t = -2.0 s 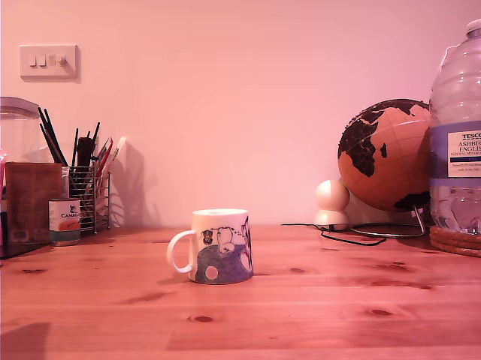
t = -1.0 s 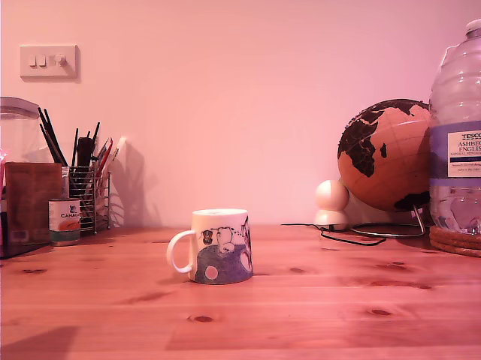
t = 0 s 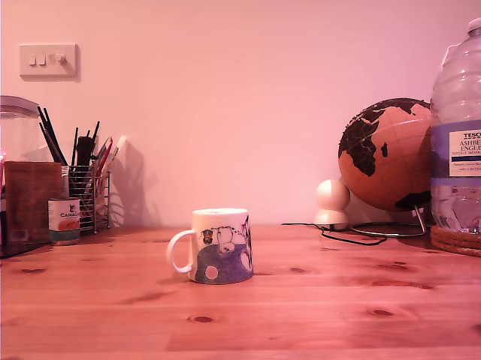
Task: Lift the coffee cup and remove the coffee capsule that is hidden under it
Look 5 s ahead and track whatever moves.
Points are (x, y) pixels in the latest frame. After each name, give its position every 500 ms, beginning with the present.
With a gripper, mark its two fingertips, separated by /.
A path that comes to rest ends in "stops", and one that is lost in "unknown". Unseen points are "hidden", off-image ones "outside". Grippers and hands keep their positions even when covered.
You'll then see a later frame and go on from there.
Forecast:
white and blue illustrated mug: (218, 246) (218, 246) (218, 246) (218, 246) (218, 246) (218, 246) (222, 244) (227, 239) (232, 228) (239, 225) (249, 213)
robot's left gripper: outside (13, 52)/(13, 51) (111, 131)/(112, 130) (170, 178)/(191, 173) (171, 232)/(193, 234) (176, 252)/(198, 256) (190, 242)/(204, 246) (193, 249)/(197, 251) (205, 214)/(209, 215) (223, 204)/(227, 204) (239, 187)/(243, 187)
robot's right gripper: outside outside (370, 99)/(373, 101) (338, 142)/(345, 143) (316, 142)/(328, 141) (311, 150)/(323, 149) (307, 144)/(320, 144) stops

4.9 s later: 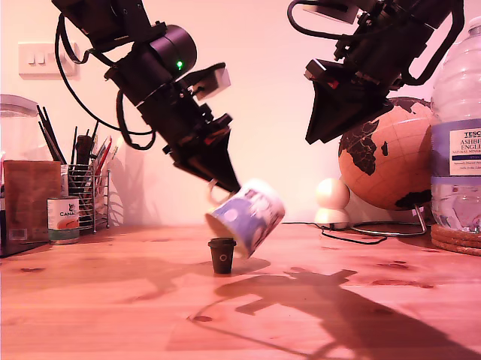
white and blue illustrated mug: (245, 218) (264, 193) (243, 186) (222, 178) (218, 174) (219, 173) (215, 175) stops
small black coffee capsule: (222, 255) (222, 255) (222, 255) (222, 255) (222, 255) (222, 255) (218, 255) (220, 249) (249, 235) (302, 234) (341, 240)
robot's left gripper: (235, 192)/(239, 192) (253, 169)/(257, 168) (225, 154)/(229, 153) (211, 154)/(215, 154) (208, 154)/(212, 153) (210, 151)/(214, 150) stops
robot's right gripper: (307, 143)/(319, 142) (295, 163)/(308, 164) (248, 196)/(275, 200) (219, 207)/(249, 210) (205, 218)/(235, 220) (199, 240)/(229, 242) (196, 263)/(218, 263) (202, 262)/(217, 262) (225, 254)/(239, 254) (288, 246)/(302, 246) (351, 255)/(366, 254)

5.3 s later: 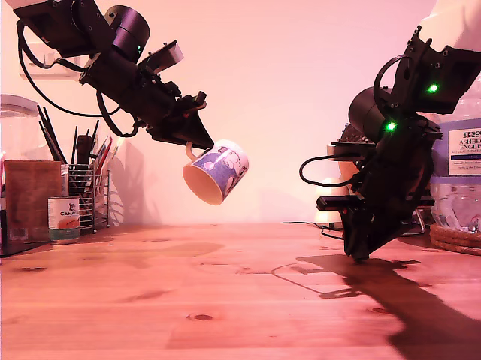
white and blue illustrated mug: (215, 172) (216, 170) (216, 170) (220, 169) (228, 160) (237, 144) (242, 140) (240, 164) (223, 166) (216, 170) (223, 191)
robot's left gripper: (210, 146)/(214, 145) (210, 145)/(214, 144) (210, 144)/(214, 143) (212, 143)/(216, 142) (218, 141)/(222, 139) (228, 117)/(231, 115) (232, 114)/(235, 111) (234, 147)/(237, 145) (208, 118)/(211, 115) (195, 127)/(199, 125) (198, 166)/(201, 164)
robot's right gripper: (351, 257)/(365, 256) (347, 260)/(368, 260) (341, 235)/(366, 235) (349, 183)/(366, 184) (341, 67)/(342, 67) (339, 62)/(340, 63) (335, 61)/(336, 61) (343, 62)/(344, 62) (345, 62)/(346, 62) (340, 63)/(341, 63) (341, 64)/(342, 64)

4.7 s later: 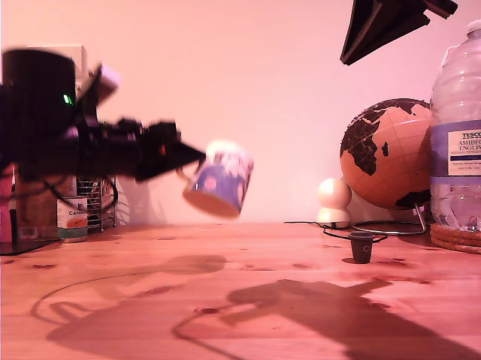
white and blue illustrated mug: (218, 178) (226, 200) (232, 216) (234, 226) (238, 226) (241, 230) (235, 234) (230, 238) (240, 238) (234, 241) (233, 241)
robot's left gripper: (199, 153)/(203, 151) (201, 181)/(205, 180) (218, 191)/(222, 189) (219, 201)/(222, 200) (218, 221)/(222, 220) (218, 239)/(222, 238) (212, 251)/(216, 251) (205, 254)/(209, 255) (215, 256)/(219, 257) (208, 256)/(212, 257) (203, 256)/(217, 260)
robot's right gripper: (341, 64)/(342, 64) (341, 64)/(342, 64) (337, 62)/(338, 63) (335, 61)/(336, 62) (335, 61)/(335, 61) (335, 61)/(335, 61) (333, 59)/(334, 59) (332, 58)/(333, 59) stops

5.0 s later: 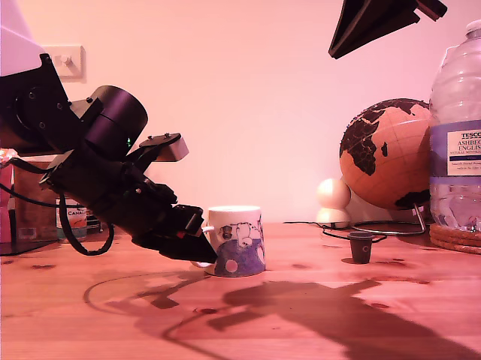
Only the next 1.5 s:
robot's left gripper: (203, 256)/(217, 260) (199, 235)/(217, 238) (193, 163)/(202, 162) (191, 46)/(191, 46)
robot's right gripper: (329, 57)/(330, 57) (330, 58)/(330, 58) (329, 49)/(330, 49) (293, 38)/(294, 39)

